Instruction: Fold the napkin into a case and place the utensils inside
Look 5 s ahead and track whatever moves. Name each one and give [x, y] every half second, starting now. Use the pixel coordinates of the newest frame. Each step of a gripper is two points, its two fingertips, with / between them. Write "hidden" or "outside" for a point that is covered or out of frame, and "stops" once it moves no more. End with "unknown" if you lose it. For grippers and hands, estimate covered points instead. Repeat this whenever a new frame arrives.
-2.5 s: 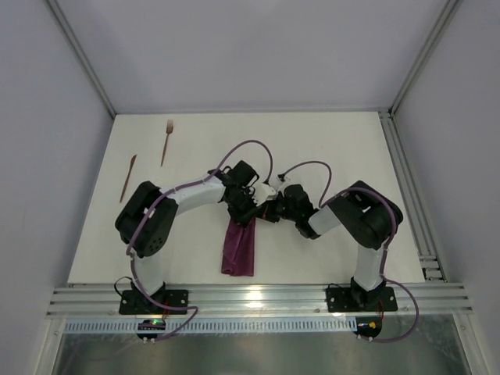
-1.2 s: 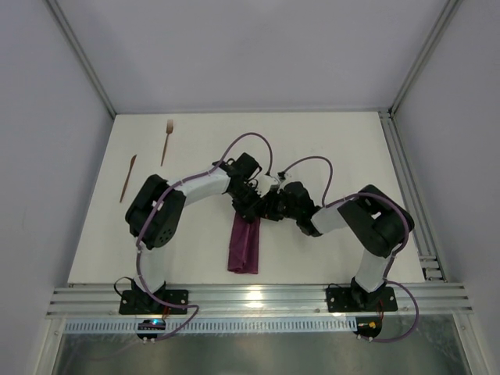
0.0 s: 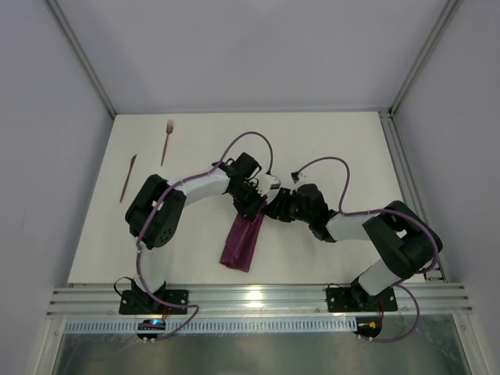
purple cloth napkin: [245, 236] [245, 237] [245, 237] [243, 240] [243, 240] [246, 234] [247, 230] [253, 231] [255, 231] stops
robot's left gripper: [253, 219]/[253, 220] [254, 222]/[255, 223] [253, 221]/[253, 222] [256, 223]/[257, 226] [244, 214]/[247, 223] [238, 242]/[241, 261] [238, 249]/[239, 252] [252, 245]/[252, 245] [261, 250]/[261, 251] stops
robot's right gripper: [262, 210]/[268, 211] [256, 213]/[262, 215] [255, 213]/[260, 215] [256, 218]/[256, 218] [258, 217]/[258, 217] [263, 214]/[263, 214] [266, 212]/[266, 212] [267, 211]/[267, 211] [269, 210]/[269, 210] [266, 208]/[274, 211] [263, 216]/[271, 219]

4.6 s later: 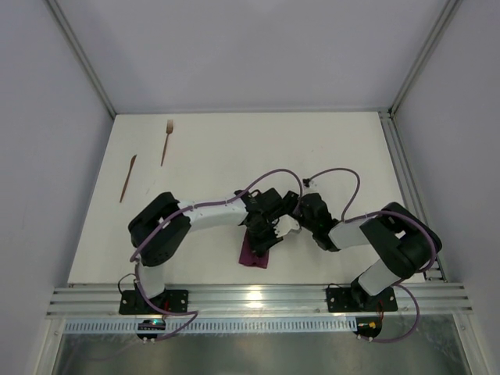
purple cloth napkin: [257, 231] [257, 231] [258, 231] [258, 230] [258, 231] [257, 232] [259, 233] [261, 236] [272, 228] [291, 221] [306, 222]
robot's left gripper: [261, 255]/[262, 257] [264, 252]/[264, 254] [269, 246]/[269, 248] [272, 240]/[274, 246] [239, 225]/[242, 229] [242, 238]/[245, 243] [248, 238]/[251, 243] [248, 238]/[251, 242] [234, 218]/[238, 223] [223, 207]/[228, 213] [216, 202]/[221, 208]
robot's right gripper: [267, 210]/[274, 213] [263, 216]/[271, 219] [264, 217]/[271, 220] [264, 216]/[272, 219] [263, 220]/[271, 222] [259, 225]/[267, 226] [259, 226]/[265, 227] [265, 232]/[265, 232] [272, 219]/[273, 219] [291, 212]/[291, 212] [319, 209]/[319, 209]

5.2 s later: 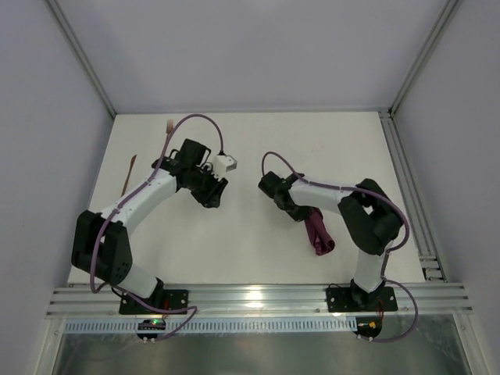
purple cloth napkin: [312, 222] [284, 224] [287, 213] [285, 214] [284, 216] [282, 216] [281, 217] stops
robot's left gripper: [214, 200]/[219, 206] [203, 190]/[209, 196] [195, 187]/[201, 192] [191, 184]/[198, 190] [190, 184]/[197, 189] [193, 174]/[199, 178] [259, 181]/[262, 185] [262, 200]/[264, 203] [259, 203]/[261, 205] [258, 195]/[261, 198] [251, 204]/[254, 207]
robot's right gripper: [310, 214]/[310, 214] [276, 223]/[276, 223] [284, 207]/[284, 207] [302, 203]/[302, 203] [274, 220]/[276, 214] [244, 236]/[251, 227] [290, 235]/[290, 235] [288, 238]/[288, 238] [289, 236]/[289, 236] [296, 225]/[296, 225] [296, 230]/[296, 230]

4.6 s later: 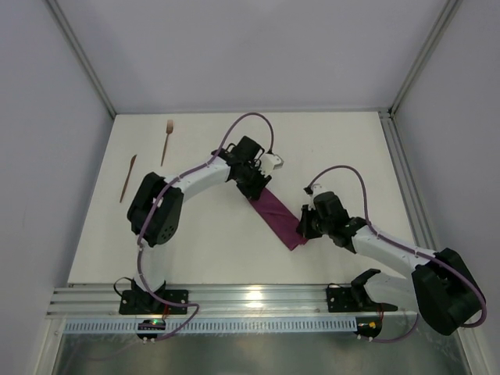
copper fork: [166, 142] [166, 142] [166, 142] [166, 142] [166, 142] [166, 142] [166, 142] [166, 142] [171, 145] [181, 177] [199, 213]
robot's left gripper: [256, 196]/[258, 200] [251, 204]/[254, 207] [251, 204]/[254, 207] [251, 202]/[255, 207] [184, 132]/[199, 140] [121, 169]/[137, 170] [131, 162]/[144, 163] [161, 140]/[174, 143] [171, 150]/[172, 150] [181, 179]/[181, 179] [204, 225]/[204, 225]
robot's right gripper: [297, 230]/[297, 230] [297, 229]/[297, 229] [287, 242]/[287, 242] [290, 237]/[290, 237] [287, 193]/[297, 190] [280, 190]/[297, 182] [277, 198]/[293, 191] [277, 200]/[292, 193] [280, 201]/[295, 194] [277, 200]/[290, 191] [257, 201]/[263, 182]

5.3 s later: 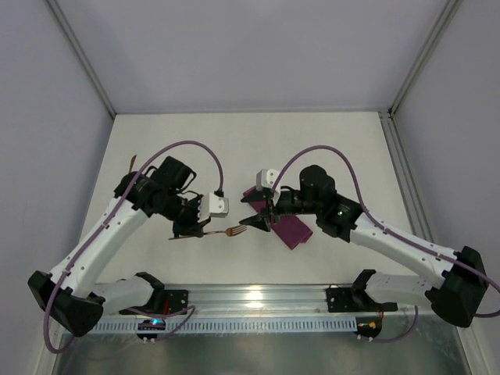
robot's right gripper: [240, 220]/[241, 201] [219, 228]/[220, 214] [218, 234]/[219, 223] [213, 232]/[213, 221] [213, 234]/[214, 222] [215, 237]/[215, 223] [219, 239]/[218, 225] [222, 237]/[224, 221] [228, 236]/[229, 214] [234, 232]/[235, 207] [239, 240]/[239, 215]

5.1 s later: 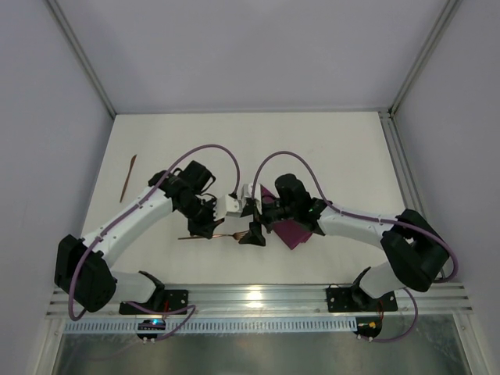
copper fork: [216, 236] [215, 237] [214, 237] [212, 236] [212, 236] [212, 236] [211, 237] [213, 239] [216, 242] [222, 254] [229, 269]
robot's left gripper: [211, 237]/[211, 237] [210, 238]/[210, 238] [210, 239]/[210, 239] [208, 237]/[208, 237] [207, 237]/[207, 237] [207, 237]/[207, 237] [206, 237]/[206, 237] [206, 238]/[206, 238] [208, 240]/[208, 241] [215, 233]/[215, 242] [195, 227]/[201, 241]
robot's right gripper: [239, 241]/[239, 217] [238, 242]/[238, 224] [239, 247]/[238, 226] [239, 249]/[238, 229] [239, 246]/[238, 231] [237, 243]/[237, 231] [237, 243]/[236, 230] [236, 239]/[236, 233] [239, 241]/[239, 236] [252, 249]/[252, 249] [244, 261]/[245, 248]

